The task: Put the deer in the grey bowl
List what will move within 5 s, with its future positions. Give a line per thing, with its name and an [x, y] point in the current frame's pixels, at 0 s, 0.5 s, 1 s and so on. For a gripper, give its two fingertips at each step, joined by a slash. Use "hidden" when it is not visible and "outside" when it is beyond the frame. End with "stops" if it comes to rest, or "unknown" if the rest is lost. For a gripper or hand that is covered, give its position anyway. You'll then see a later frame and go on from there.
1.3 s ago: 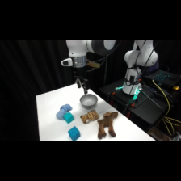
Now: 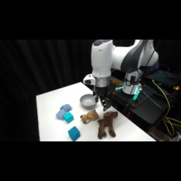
brown plush deer: [107, 124] [107, 124] [107, 124] [107, 124] [105, 122] [99, 108] [93, 96] [91, 93] [92, 96] [92, 98] [92, 98]
gripper: [98, 102]/[106, 111] [100, 111]/[108, 120] [102, 116]/[109, 125] [103, 123]/[109, 129] [103, 124]/[105, 125] [97, 108]/[98, 109] [89, 95]/[90, 97] [89, 93]/[89, 93] [90, 98]/[90, 99] [90, 98]/[90, 100] [88, 89]/[90, 95]

